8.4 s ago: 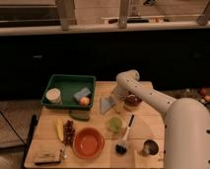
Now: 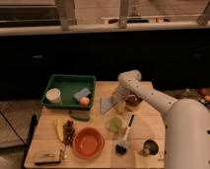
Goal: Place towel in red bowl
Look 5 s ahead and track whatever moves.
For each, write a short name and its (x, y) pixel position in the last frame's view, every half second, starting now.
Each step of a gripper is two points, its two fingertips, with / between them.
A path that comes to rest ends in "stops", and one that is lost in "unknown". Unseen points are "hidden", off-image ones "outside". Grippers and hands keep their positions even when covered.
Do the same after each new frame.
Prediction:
robot's right gripper: (119, 113)/(112, 97) (119, 113)/(112, 97) (119, 113)/(112, 97) (119, 113)/(112, 97) (119, 113)/(112, 97) (119, 113)/(112, 97) (113, 111)/(106, 99) (113, 112)/(104, 97) (110, 112)/(103, 101) (107, 107)/(105, 104) (108, 104)/(107, 103)

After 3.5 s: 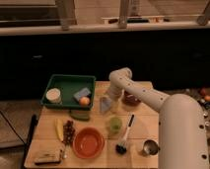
gray towel: (106, 105) (106, 105) (106, 105) (107, 103) (107, 101) (106, 103) (105, 105) (104, 107) (103, 109) (102, 111) (101, 113)
robot's right gripper: (113, 112)/(104, 97) (110, 112)/(103, 101) (107, 107)/(105, 104) (108, 104)/(107, 103) (109, 99)/(108, 98) (109, 97)/(109, 96) (110, 96)/(109, 95) (110, 96)/(109, 95) (109, 96)/(108, 95) (108, 97)/(107, 96) (107, 99)/(106, 99)

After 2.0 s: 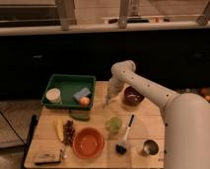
gray towel: (107, 101) (106, 103) (105, 105) (104, 107) (103, 109) (102, 111) (101, 113) (100, 115) (99, 116) (98, 118) (96, 120)
robot's right gripper: (109, 99)/(108, 98) (109, 97)/(109, 96) (110, 96)/(109, 95) (110, 96)/(109, 95) (109, 96)/(108, 95) (108, 97)/(107, 96) (107, 99)/(106, 99) (105, 103)/(104, 103) (103, 109)/(101, 108) (100, 114)/(99, 114) (96, 121)/(95, 121)

